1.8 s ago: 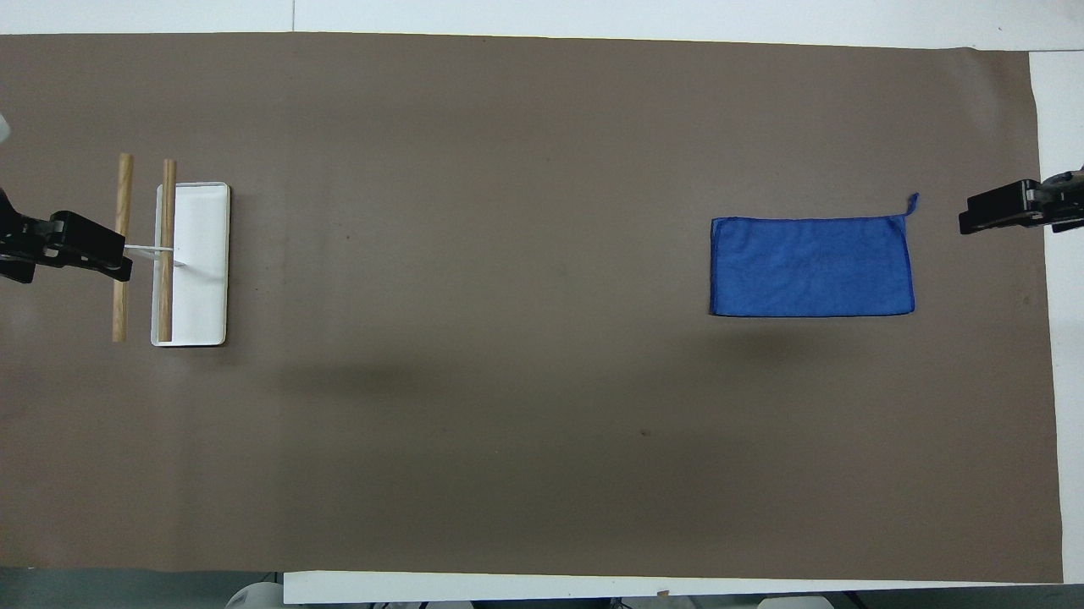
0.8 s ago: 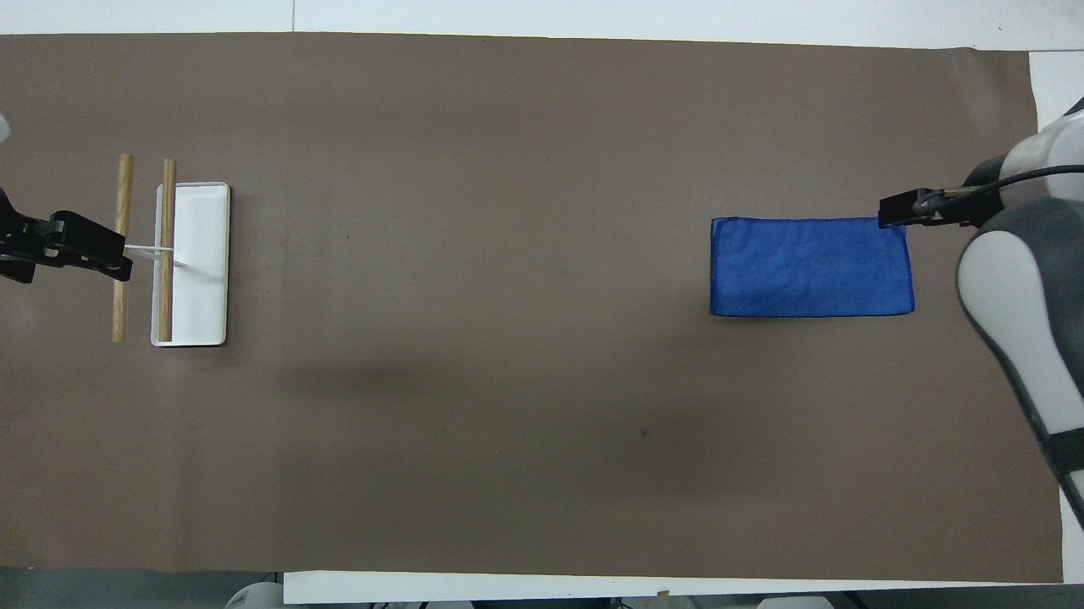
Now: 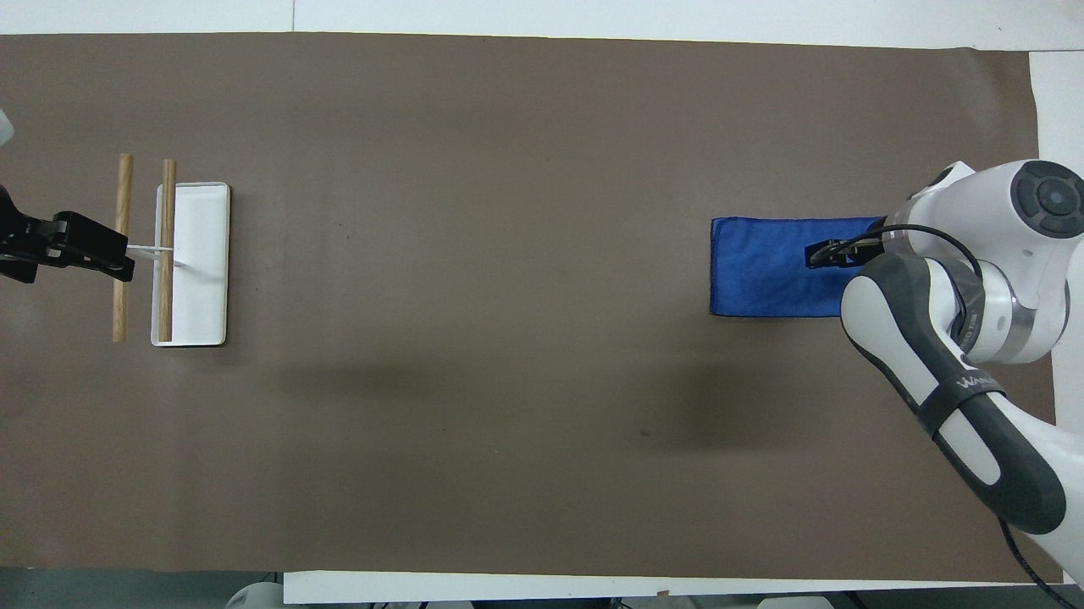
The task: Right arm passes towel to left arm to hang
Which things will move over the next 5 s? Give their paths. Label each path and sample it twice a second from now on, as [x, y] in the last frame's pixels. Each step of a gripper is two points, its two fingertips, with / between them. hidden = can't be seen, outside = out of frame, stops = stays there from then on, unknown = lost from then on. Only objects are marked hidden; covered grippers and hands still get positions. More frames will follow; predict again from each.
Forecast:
blue towel: [811, 266] [811, 266] [812, 265] [815, 264] [806, 264] [744, 264] [607, 270] [431, 257] [294, 254] [254, 269] [255, 264]
robot's left gripper: [122, 270]/[31, 271] [122, 270]/[31, 271] [122, 270]/[31, 271] [122, 270]/[30, 272] [120, 270]/[28, 272] [121, 270]/[30, 276] [148, 241]/[75, 292] [183, 197]/[158, 280] [240, 181]/[238, 265] [240, 180]/[240, 257] [250, 208]/[250, 234]
robot's right gripper: [877, 263]/[815, 265] [863, 261]/[806, 265] [856, 265]/[801, 270] [835, 265]/[818, 266] [829, 265]/[822, 265] [758, 252]/[751, 249] [624, 247]/[618, 240] [443, 223]/[440, 213] [302, 239]/[299, 227] [288, 246]/[285, 234] [288, 245]/[285, 233]

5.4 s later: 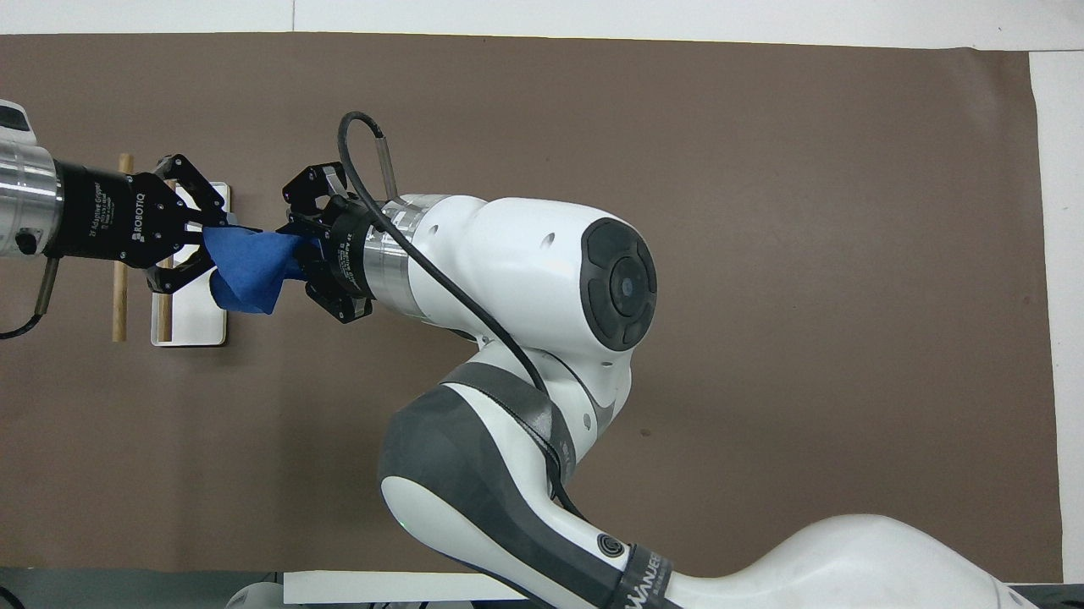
blue towel: [256, 266] [261, 268] [277, 274] [228, 204] [247, 225] [223, 223] [215, 223] [188, 216] [141, 215] [125, 215] [130, 220]
robot's left gripper: [255, 235]/[255, 237] [251, 233]/[251, 235] [242, 223]/[242, 225] [215, 185]/[215, 187] [209, 174]/[209, 176] [172, 176]/[172, 178] [172, 189]/[172, 191] [125, 174]/[126, 176] [59, 177]/[60, 179] outside [25, 197]/[25, 199]
robot's right gripper: [287, 244]/[284, 232] [289, 246]/[285, 229] [302, 274]/[284, 199] [356, 275]/[307, 200] [554, 250]/[481, 224] [784, 206]/[703, 194] [1005, 206]/[913, 199] [1016, 213]/[924, 210] [1007, 217]/[917, 213] [1025, 192]/[932, 188] [1025, 192]/[932, 188]

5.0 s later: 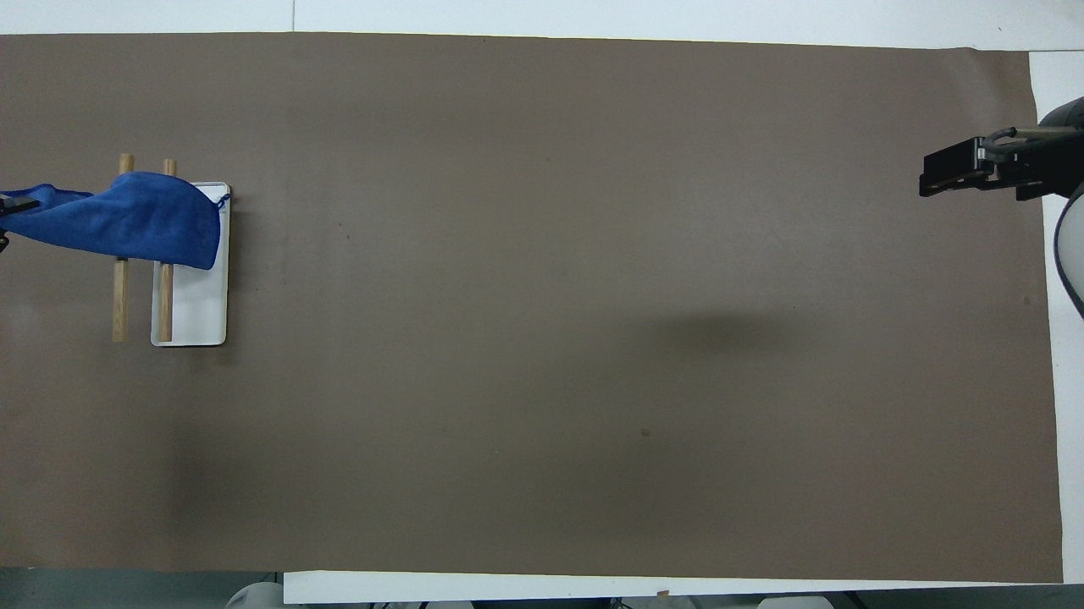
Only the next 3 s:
blue towel: [130, 220] [142, 224] [143, 225] [148, 226] [163, 223] stops
robot's left gripper: [25, 197]/[25, 199] [52, 225]/[52, 226] [42, 226]/[42, 228] [12, 215]/[1, 254] outside [71, 255]/outside [59, 262]/outside
robot's right gripper: [1025, 192]/[932, 188] [1025, 192]/[932, 188] [1025, 192]/[932, 188] [1025, 192]/[932, 188] [1065, 209]/[972, 200] [1079, 210]/[985, 199] [1078, 210]/[985, 199]

